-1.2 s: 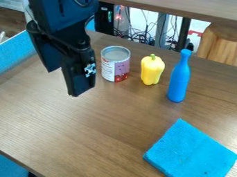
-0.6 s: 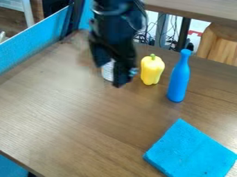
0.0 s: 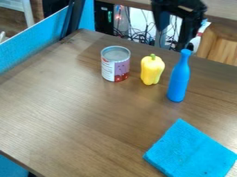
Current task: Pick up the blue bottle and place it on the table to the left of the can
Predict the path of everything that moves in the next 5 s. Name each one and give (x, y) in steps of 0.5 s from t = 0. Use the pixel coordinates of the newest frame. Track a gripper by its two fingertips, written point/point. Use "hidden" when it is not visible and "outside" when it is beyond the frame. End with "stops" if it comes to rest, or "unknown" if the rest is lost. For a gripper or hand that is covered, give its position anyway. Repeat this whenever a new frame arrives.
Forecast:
blue bottle: (179, 78) (179, 78) (179, 78) (179, 78) (178, 76) (176, 54) (159, 17) (115, 17) (87, 22) (81, 34) (77, 43)
black robot gripper: (160, 30)/(180, 50) (171, 37)/(196, 49) (176, 48)/(198, 56) (177, 53)/(199, 63) (176, 58)/(190, 66) (171, 37)/(182, 42) outside outside (79, 6)/(90, 9) (74, 21)/(85, 24) (69, 32)/(81, 34)

